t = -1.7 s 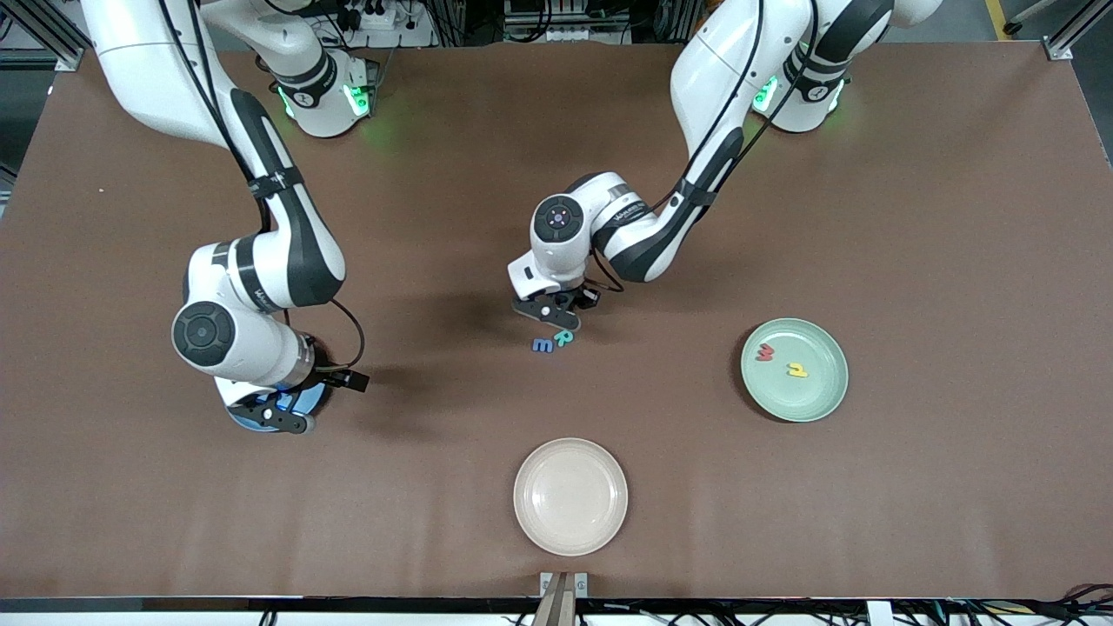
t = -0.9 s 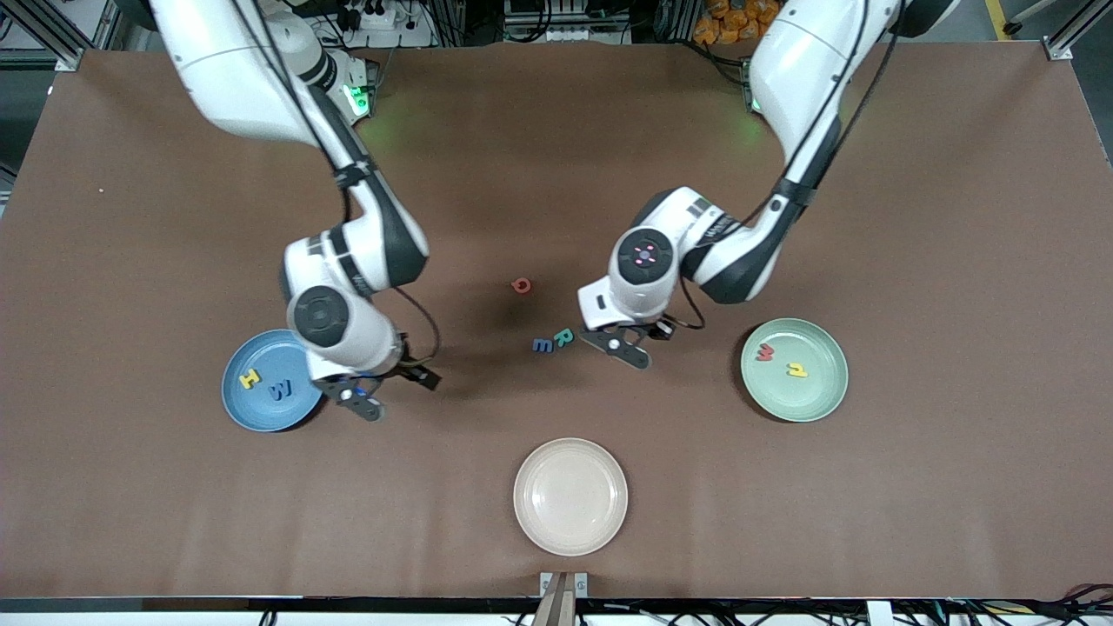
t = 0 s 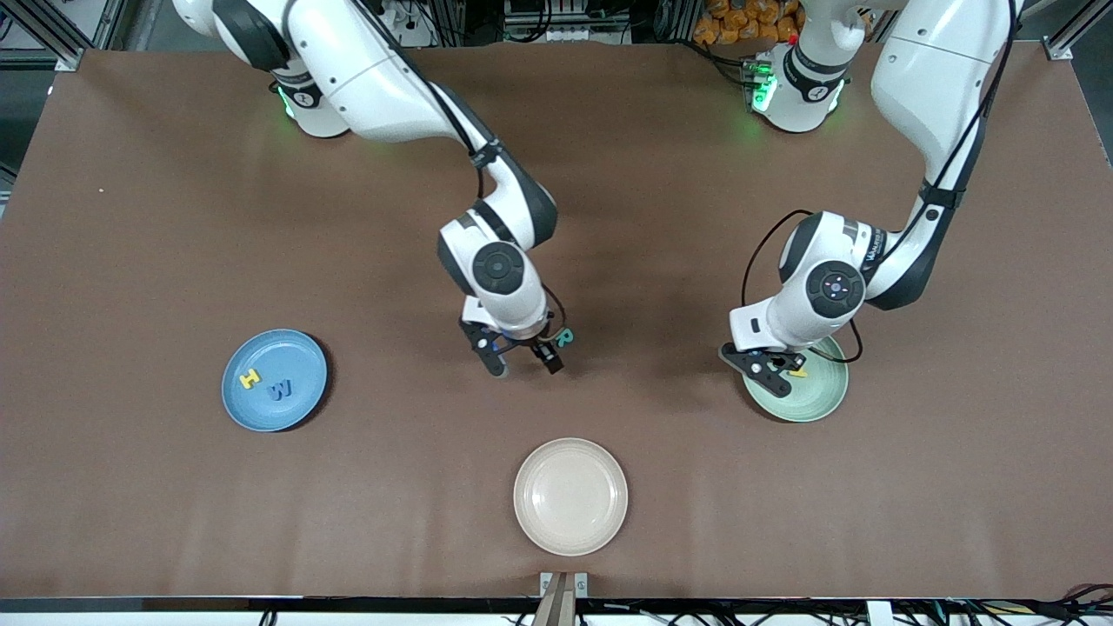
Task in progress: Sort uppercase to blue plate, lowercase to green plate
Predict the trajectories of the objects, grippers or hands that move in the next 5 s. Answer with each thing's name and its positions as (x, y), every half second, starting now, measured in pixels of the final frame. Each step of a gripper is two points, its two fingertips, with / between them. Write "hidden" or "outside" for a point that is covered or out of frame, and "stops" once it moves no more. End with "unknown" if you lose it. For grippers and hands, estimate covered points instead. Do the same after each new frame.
robot's left gripper: (747, 352)/(759, 360) (772, 351)/(784, 359) (791, 340)/(802, 350) (778, 332)/(808, 356) (744, 328)/(785, 354) (691, 336)/(735, 356) (625, 340)/(670, 355) (565, 337)/(609, 351) (533, 342)/(576, 358) (519, 343)/(560, 360) (516, 334)/(554, 355)
robot's right gripper: (524, 327)/(549, 362) (548, 320)/(572, 355) (552, 317)/(575, 352) (557, 323)/(573, 346) (561, 333)/(568, 343) (496, 358)/(505, 369) (391, 372)/(403, 382) (310, 363)/(324, 370) (261, 368)/(276, 374) (242, 366)/(271, 378) (231, 363)/(277, 381)

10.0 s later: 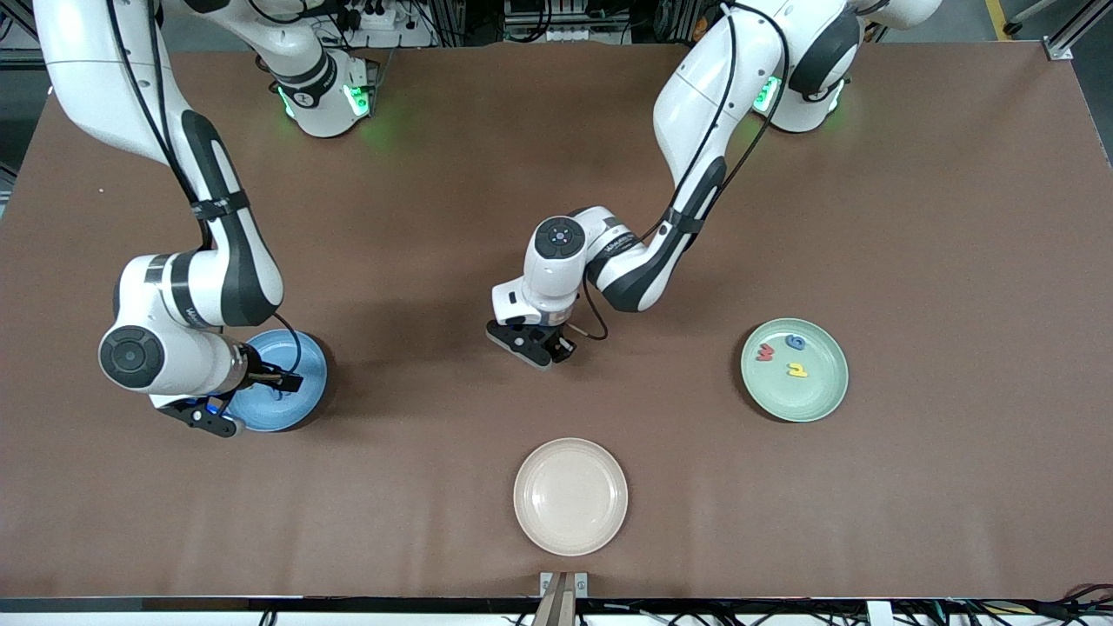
robot's left gripper: (527, 351)/(543, 361) (528, 348)/(544, 358) (541, 343)/(557, 352) (594, 355)/(612, 365) (693, 357)/(712, 368) (760, 362)/(777, 373) (801, 357)/(819, 369) (810, 356)/(833, 372) (804, 356)/(847, 382) (833, 369)/(884, 383) (865, 332)/(922, 335)
robot's right gripper: (248, 360)/(293, 378) (257, 359)/(302, 378) (262, 359)/(307, 377) (315, 351)/(361, 367) (425, 324)/(473, 326) (500, 296)/(545, 286) (506, 296)/(547, 279) (506, 289)/(545, 270) (503, 294)/(541, 275) (508, 292)/(536, 278) (517, 290)/(532, 282)

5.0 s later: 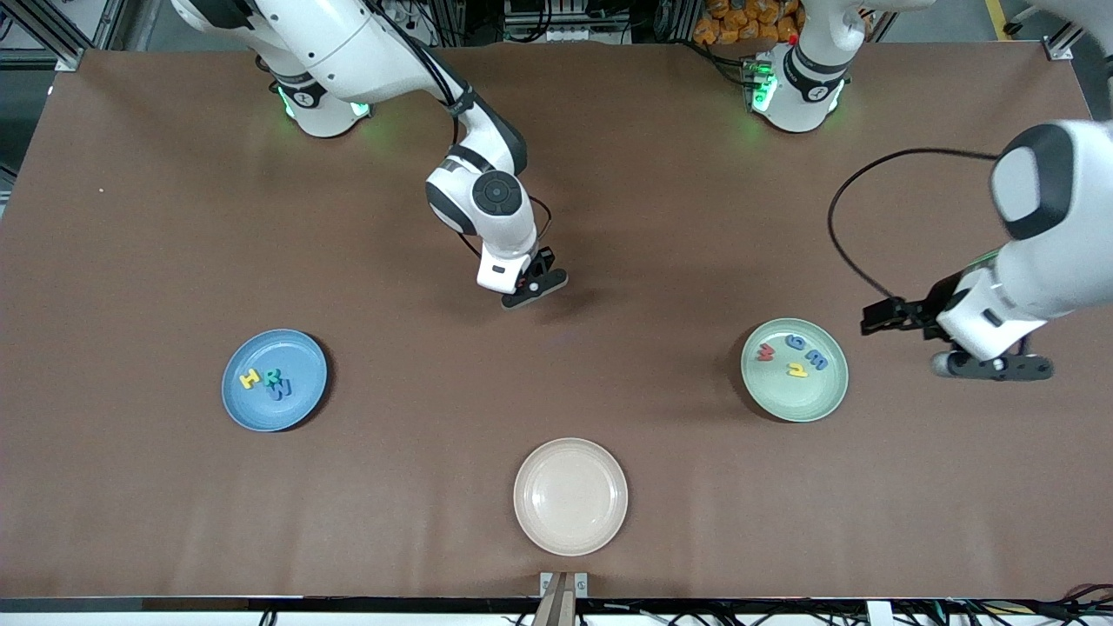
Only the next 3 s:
red letter Q: hidden hidden (358, 362) hidden (310, 388) stops
robot's left gripper: (867, 330)/(924, 333) (945, 292)/(1011, 292) (976, 229)/(1048, 227) (981, 209)/(1054, 207) (989, 209)/(1065, 208) stops
robot's right gripper: (517, 290)/(532, 283) (456, 322)/(474, 317) (332, 362)/(351, 361) (269, 367)/(292, 368) (204, 371)/(260, 371) (134, 333)/(200, 330) (93, 284)/(166, 281)

